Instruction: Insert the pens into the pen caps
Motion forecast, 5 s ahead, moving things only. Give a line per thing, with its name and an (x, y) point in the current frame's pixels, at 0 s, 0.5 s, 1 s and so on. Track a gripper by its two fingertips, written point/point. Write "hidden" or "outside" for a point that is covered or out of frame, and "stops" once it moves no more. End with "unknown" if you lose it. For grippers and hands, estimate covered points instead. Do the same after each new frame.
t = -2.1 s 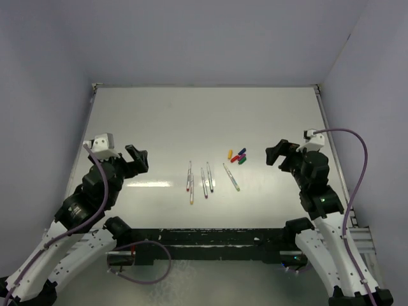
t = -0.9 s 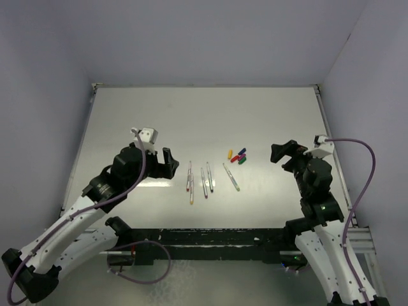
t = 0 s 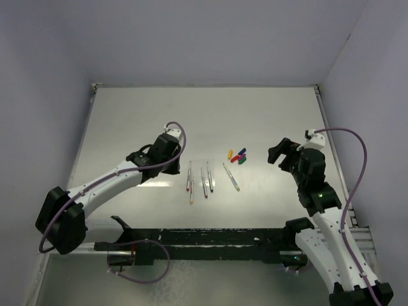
robot's left gripper: (177, 167)/(179, 167) (178, 169)/(187, 170) (182, 171)/(191, 173) (182, 173)/(190, 175) (181, 176)/(189, 178) (181, 178)/(189, 180) (183, 175)/(191, 177) (183, 176)/(190, 178) (184, 177)/(190, 178) (187, 178)/(188, 178) (188, 178)/(188, 178)
robot's right gripper: (271, 149)/(290, 155) (271, 151)/(290, 156) (270, 152)/(289, 157) (270, 152)/(289, 157) (271, 152)/(290, 157) (271, 153)/(290, 159) (271, 154)/(291, 159) (273, 153)/(292, 158) (273, 152)/(293, 158) (275, 151)/(294, 156) (276, 153)/(297, 159)

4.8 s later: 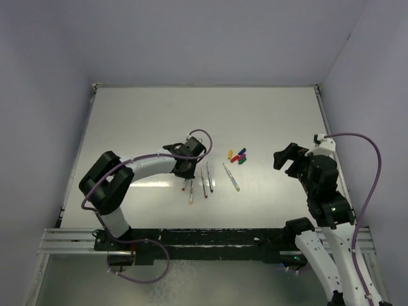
white pen with red end: (187, 176) (181, 177) (174, 174) (173, 176) (174, 177) (175, 180) stops
robot's left gripper: (187, 179)/(187, 179) (180, 178)/(180, 178) (175, 174)/(175, 174) (174, 177)/(174, 177) (174, 178)/(174, 178) (175, 182)/(175, 182) stops
robot's right gripper: (276, 153)/(296, 158) (275, 153)/(292, 158) (250, 154)/(263, 155) (232, 149)/(240, 151) (230, 149)/(233, 150) (232, 151)/(235, 152) (235, 159)/(238, 161) stops

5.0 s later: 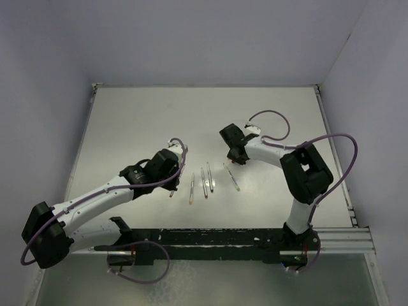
white pen with red end: (178, 180) (178, 180) (178, 180) (178, 181) (185, 182) (205, 185) (215, 181) (223, 176) (224, 174) stops
red pen cap: (235, 159) hidden hidden hidden (235, 157) (234, 146) (233, 144) (233, 144) (233, 145) stops
robot's left gripper: (178, 182)/(178, 182) (178, 182)/(178, 182) (178, 181)/(178, 181) (177, 183)/(177, 183) (180, 181)/(180, 181) (201, 182)/(201, 182) (221, 189)/(221, 189) (224, 178)/(224, 178) stops
robot's right gripper: (236, 157)/(240, 159) (236, 159)/(239, 160) (236, 160)/(236, 160) (234, 160)/(234, 160) (236, 147)/(236, 147) (234, 142)/(234, 142) (237, 140)/(237, 140) (233, 143)/(233, 143) (233, 144)/(233, 144) stops

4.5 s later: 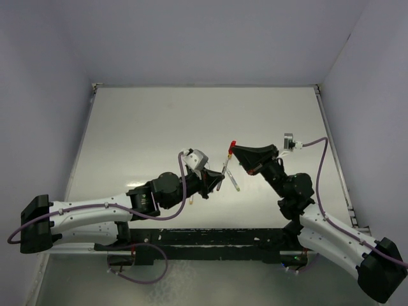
white pen with red end: (224, 172) (223, 172) (223, 172) (222, 171) (221, 171) (219, 172) (219, 170) (219, 169) (219, 168) (218, 166) (215, 161)
red pen cap: (232, 147) (231, 148) (230, 148) (230, 149) (228, 149) (227, 147) (226, 146) (225, 147) (223, 148) (220, 149) (217, 145)
robot's left gripper: (224, 174)/(224, 174) (224, 175)/(224, 175) (224, 174)/(224, 174) (223, 173)/(223, 173) (222, 173)/(222, 173) (219, 171)/(219, 171) (219, 170)/(219, 170) (220, 169)/(220, 169) (219, 165)/(219, 165) (219, 164)/(219, 164) (216, 160)/(216, 160)
robot's right gripper: (232, 146)/(232, 146) (232, 146)/(232, 146) (232, 147)/(232, 147) (230, 148)/(230, 148) (227, 149)/(227, 149) (225, 148)/(225, 148) (225, 147)/(225, 147) (224, 147)/(224, 147) (221, 150)/(221, 150) (219, 150)/(219, 150) (216, 147)/(216, 147)

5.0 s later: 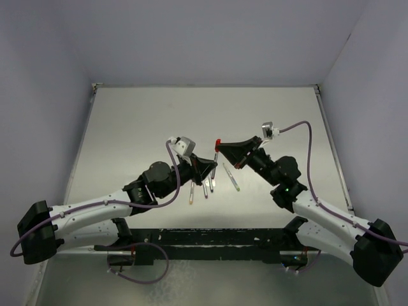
white pen with red end: (215, 161) (208, 156) (201, 151) (185, 155) (179, 150) (178, 153) (176, 156) (176, 157) (173, 157) hidden (173, 157)
red pen cap: (217, 145) (208, 140) (198, 135) (182, 139) (179, 135) (179, 139) (177, 143) (177, 145) hidden hidden (173, 145)
robot's left gripper: (215, 160)/(215, 160) (213, 160)/(213, 160) (204, 153)/(204, 153) (186, 157)/(186, 157) (178, 148)/(178, 148) (180, 151)/(180, 151) (177, 156)/(177, 156) (174, 156)/(178, 156) (168, 153)/(179, 152) (175, 167)/(186, 169) (182, 186)/(194, 188)
robot's right gripper: (216, 147)/(216, 147) (212, 149)/(212, 149) (205, 153)/(209, 151) (211, 154)/(219, 151) (234, 163)/(242, 164) (243, 165)/(249, 167) (242, 158)/(252, 161) (246, 161)/(252, 162) (247, 160)/(253, 161) (249, 156)/(249, 156) (251, 151)/(252, 151)

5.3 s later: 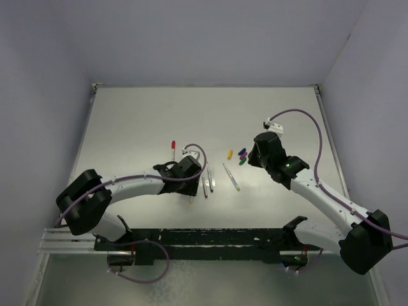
white pen with yellow end: (192, 189) (192, 189) (191, 189) (191, 189) (190, 189) (187, 183) stops
robot's left gripper: (183, 188)/(195, 191) (187, 187)/(196, 189) (185, 189)/(193, 191) (188, 190)/(191, 191) (190, 191)/(190, 191) (188, 185)/(188, 185) (184, 186)/(184, 186) (185, 187)/(185, 187) stops
robot's right gripper: (250, 155)/(250, 155) (248, 154)/(249, 154) (248, 153)/(248, 153) (248, 154)/(248, 154) (247, 155)/(248, 155) (235, 147)/(237, 148) (227, 149)/(232, 149) (228, 151)/(234, 151) (228, 153)/(234, 153) (229, 153)/(231, 153) (229, 155)/(229, 155)

